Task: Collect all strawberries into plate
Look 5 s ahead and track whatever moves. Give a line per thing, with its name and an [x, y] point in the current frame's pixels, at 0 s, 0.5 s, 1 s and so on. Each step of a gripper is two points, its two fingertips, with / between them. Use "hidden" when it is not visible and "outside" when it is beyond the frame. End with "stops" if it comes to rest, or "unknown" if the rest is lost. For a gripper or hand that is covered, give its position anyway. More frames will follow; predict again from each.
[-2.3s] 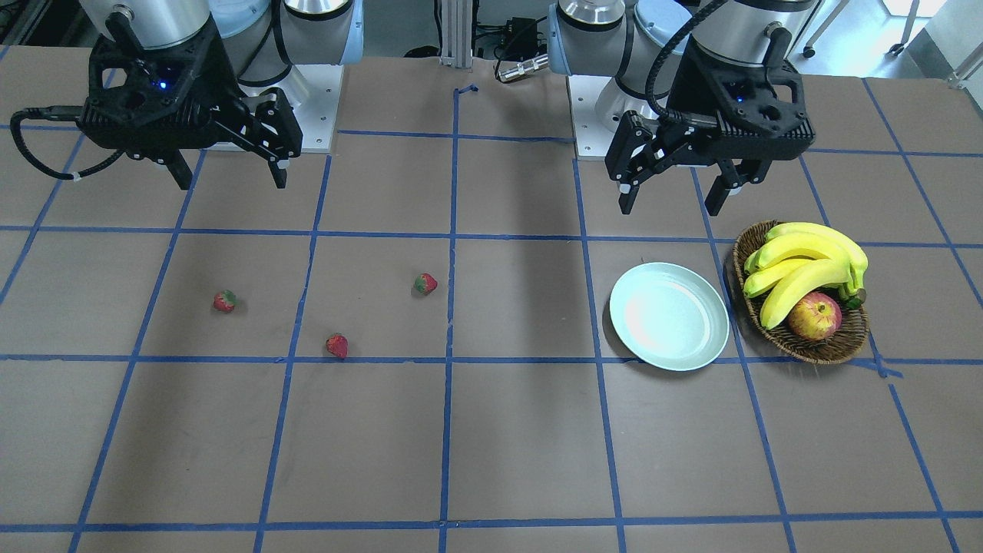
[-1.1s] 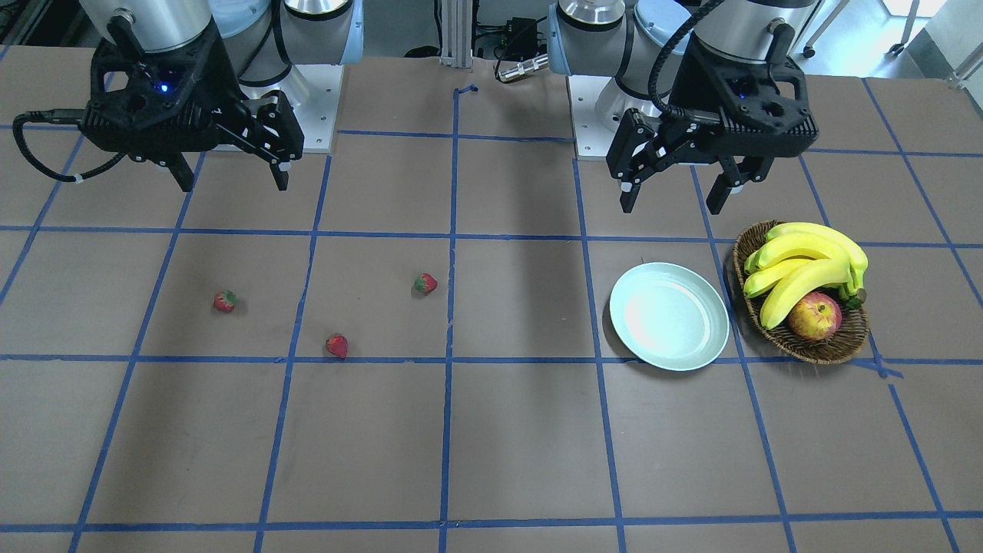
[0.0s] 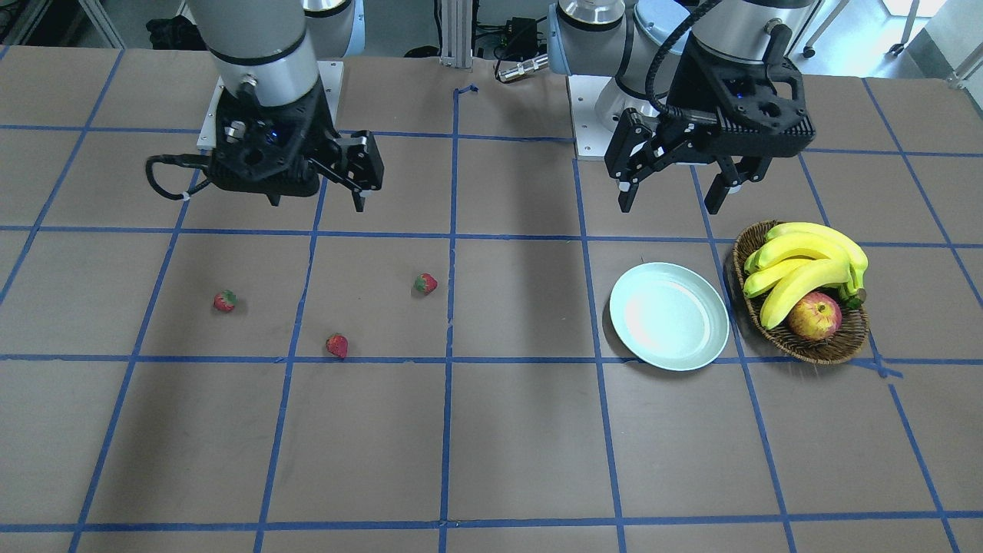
red strawberry: [425, 284] [425, 284] [425, 284] [425, 284] [425, 284] [449, 286] [473, 287] [493, 290] [495, 297] [496, 304] [498, 309]
robot's right gripper: [360, 207]/[283, 201] [424, 254]/[364, 247] [443, 276]/[391, 270] [448, 279]/[400, 274] [442, 280]/[412, 277] [438, 280]/[420, 279] [458, 286]/[440, 285] [509, 288]/[490, 289] [524, 292]/[495, 292] [500, 303]/[445, 305] [414, 331]/[355, 337]

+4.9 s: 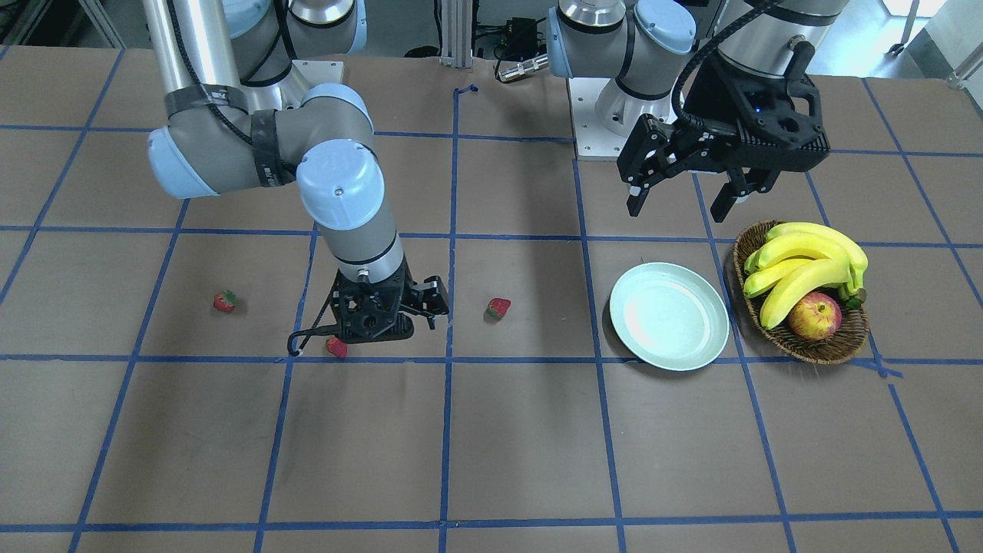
red strawberry: [336, 346] hidden hidden hidden [336, 341] hidden hidden [409, 329] [446, 320] [502, 307] [503, 309]
robot's left gripper: [713, 219]/[636, 214] [675, 256]/[605, 251] [597, 294]/[535, 285] [545, 310]/[489, 303] [533, 310]/[482, 303] [527, 312]/[479, 305] [518, 314]/[482, 308] [516, 315]/[496, 311] [586, 327]/[565, 325] [658, 332]/[638, 330] [698, 332]/[678, 331]
robot's right gripper: [435, 324]/[377, 329] [380, 337]/[323, 345] [371, 338]/[320, 345] [359, 340]/[322, 344] [349, 342]/[330, 345] [349, 346]/[330, 348] [373, 341]/[354, 342] [395, 334]/[377, 333] [459, 312]/[442, 311] [508, 307]/[492, 304] [515, 314]/[480, 309]

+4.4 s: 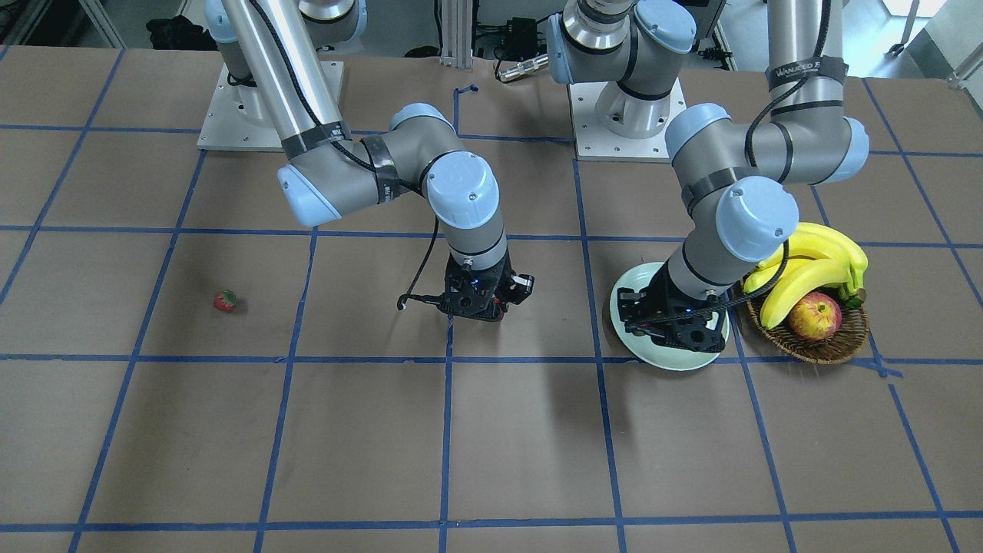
red strawberry: [502, 307] [503, 309] [503, 310] [504, 312] [504, 312] [520, 315] [558, 321] [595, 327] [639, 333] [687, 339] [679, 342]
red strawberry: [224, 303] hidden hidden hidden hidden [230, 304] [243, 308] [257, 312] [341, 308] [479, 298] [500, 299]
robot's left gripper: [648, 331]/[628, 329] [695, 333]/[675, 331] [714, 334]/[675, 331] [655, 334]/[606, 333] [568, 314]/[522, 320] [533, 307]/[491, 317] [519, 311]/[496, 316] [561, 327]/[542, 329] [671, 333]/[651, 331] [707, 336]/[686, 333] [728, 336]/[685, 331]
robot's right gripper: [504, 306]/[488, 303] [518, 313]/[490, 309] [428, 318]/[372, 312] [284, 327]/[231, 324] [248, 315]/[197, 310] [250, 305]/[204, 300] [238, 304]/[218, 302] [243, 310]/[223, 307] [374, 311]/[354, 307] [504, 300]/[486, 295] [529, 298]/[493, 291]

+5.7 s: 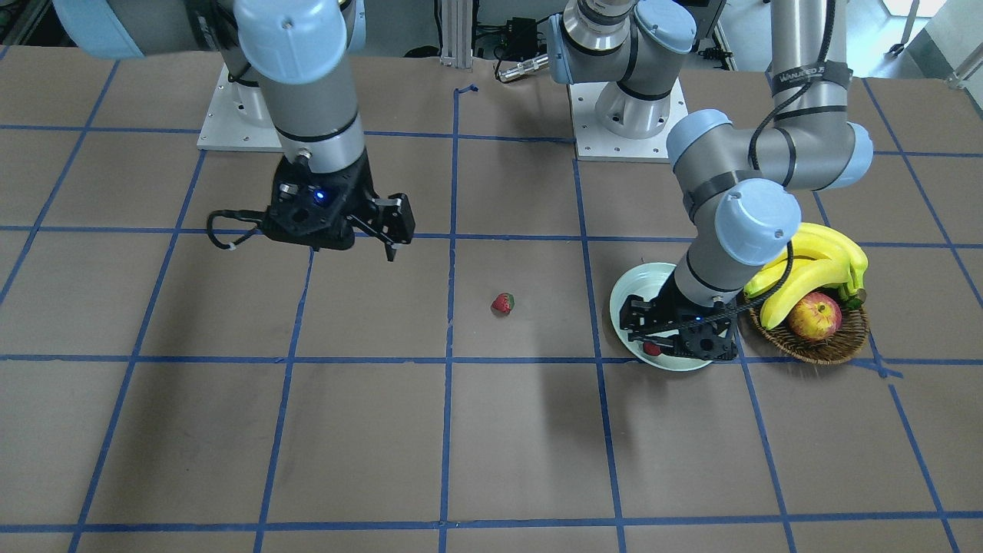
robot's left gripper: [680, 341]/[632, 337] [572, 319]/[526, 321] [531, 303]/[487, 306] [523, 308]/[486, 311] [513, 310]/[493, 311] [511, 310]/[492, 311] [592, 337]/[572, 337] [678, 345]/[657, 344] [691, 334]/[667, 332] [706, 326]/[657, 324] [691, 281]/[631, 281]
robot's right gripper: [390, 255]/[322, 246] [300, 198]/[218, 194] [270, 197]/[182, 199] [275, 201]/[187, 204] [275, 197]/[185, 201] [278, 193]/[188, 197] [282, 192]/[194, 197] [286, 192]/[198, 198] [292, 194]/[205, 201] [298, 195]/[212, 203] [299, 198]/[215, 205]

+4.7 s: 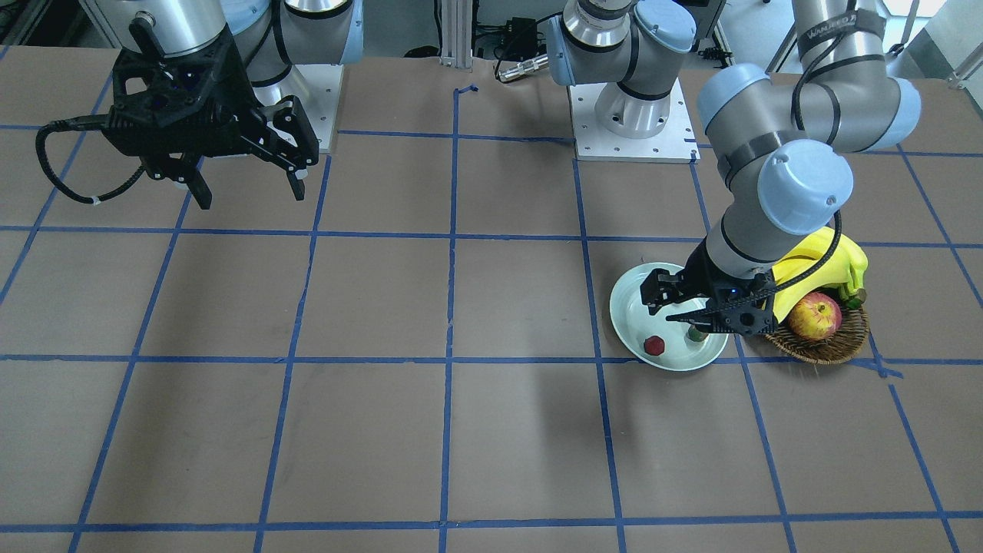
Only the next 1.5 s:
robot's left gripper: [706, 311]/[653, 311] [688, 250]/[620, 248] [717, 215]/[640, 213] [753, 210]/[676, 212]

